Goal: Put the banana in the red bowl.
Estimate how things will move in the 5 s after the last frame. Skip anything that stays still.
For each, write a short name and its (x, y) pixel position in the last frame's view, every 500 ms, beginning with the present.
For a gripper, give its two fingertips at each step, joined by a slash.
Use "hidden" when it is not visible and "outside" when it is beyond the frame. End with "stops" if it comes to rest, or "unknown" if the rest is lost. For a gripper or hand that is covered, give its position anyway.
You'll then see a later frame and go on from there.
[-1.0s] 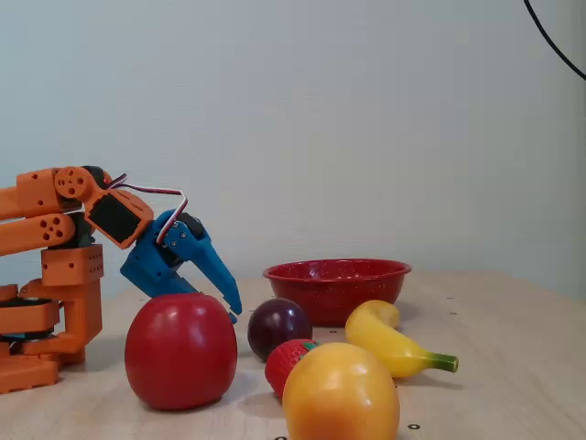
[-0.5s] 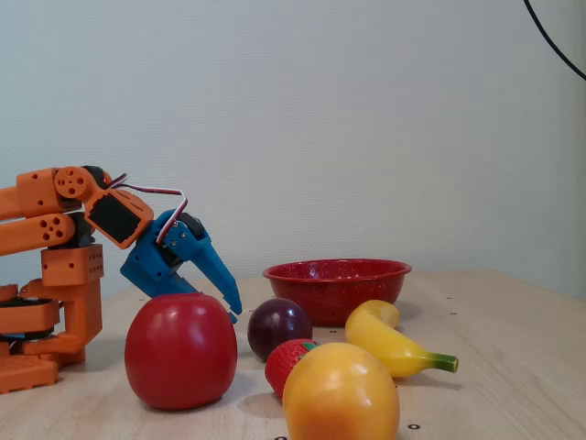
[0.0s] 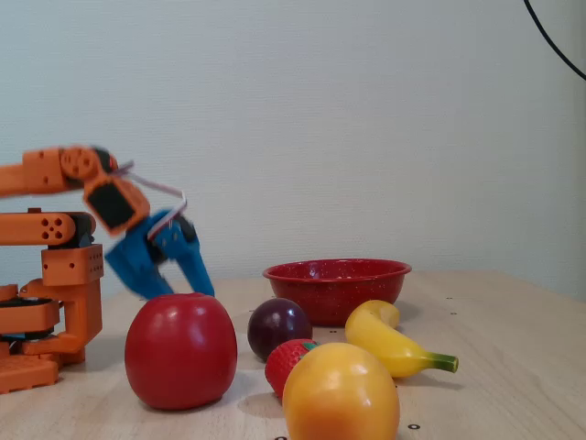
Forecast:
yellow banana: (388, 342) (388, 342) (388, 342) (388, 342) (388, 342) (388, 342) (388, 342) (388, 342) (387, 342) (390, 333) (402, 290)
blue gripper: (200, 317)/(212, 309) (204, 256)/(211, 248) (242, 258)/(264, 254) (272, 276)/(315, 266) (295, 303)/(365, 281) (319, 331)/(416, 296) (326, 346)/(429, 316) (331, 349)/(427, 326) (331, 349)/(405, 339) (337, 342)/(393, 328) (353, 308)/(405, 285)

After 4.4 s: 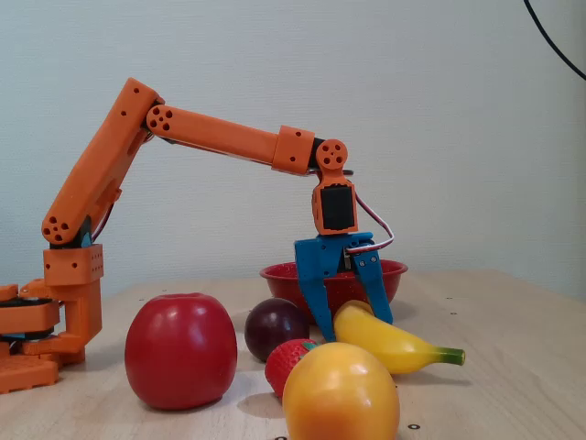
yellow banana: (387, 342) (399, 299) (411, 255) (423, 212) (375, 195) (341, 216) (318, 257) (316, 265) stops
blue gripper: (334, 349)/(391, 336) (350, 315)/(403, 293) (366, 280)/(415, 250) (382, 246)/(427, 207) (339, 227)/(376, 191) (307, 245)/(337, 216) (298, 267)/(334, 239) (313, 239)/(326, 228) (309, 219)/(316, 212) (283, 239)/(290, 229) (263, 296)/(266, 285)

